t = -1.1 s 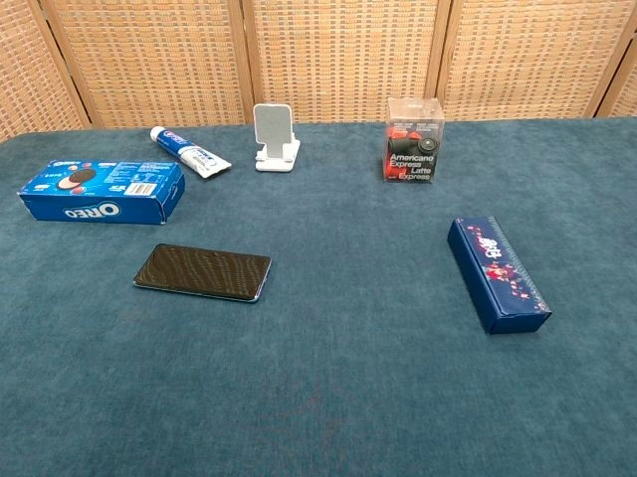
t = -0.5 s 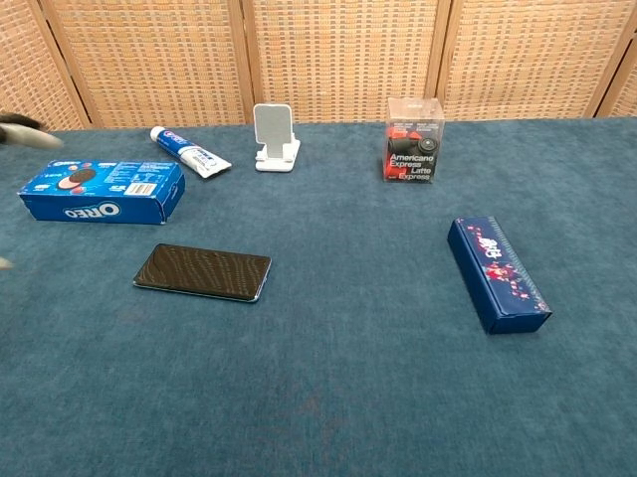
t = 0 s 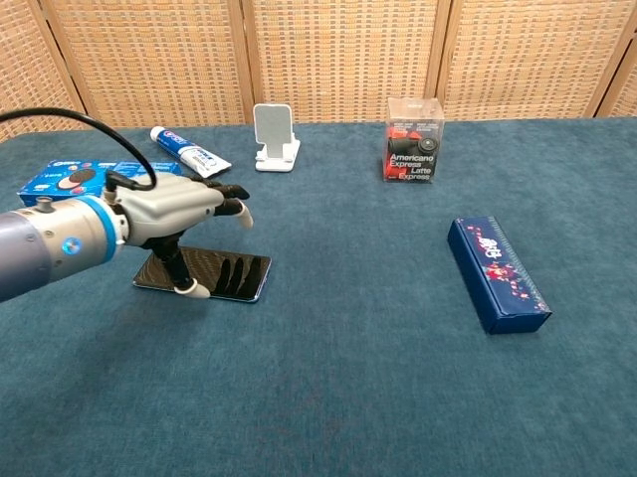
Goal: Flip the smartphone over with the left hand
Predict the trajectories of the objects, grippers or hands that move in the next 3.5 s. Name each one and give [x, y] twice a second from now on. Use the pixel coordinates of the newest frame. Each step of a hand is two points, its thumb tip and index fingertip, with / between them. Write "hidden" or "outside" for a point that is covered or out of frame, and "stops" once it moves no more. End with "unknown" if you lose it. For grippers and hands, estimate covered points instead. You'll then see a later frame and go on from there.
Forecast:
light blue smartphone: [203, 272] [203, 272] [202, 272] [210, 266] [252, 247] [295, 232] [282, 232] [214, 268]
left robot hand: [207, 294]/[250, 227] [225, 301]/[260, 242] [231, 304]/[261, 251] [237, 295]/[264, 242] [274, 263]/[296, 207] [305, 229]/[315, 173] [278, 220]/[287, 170] [189, 232]/[201, 154]

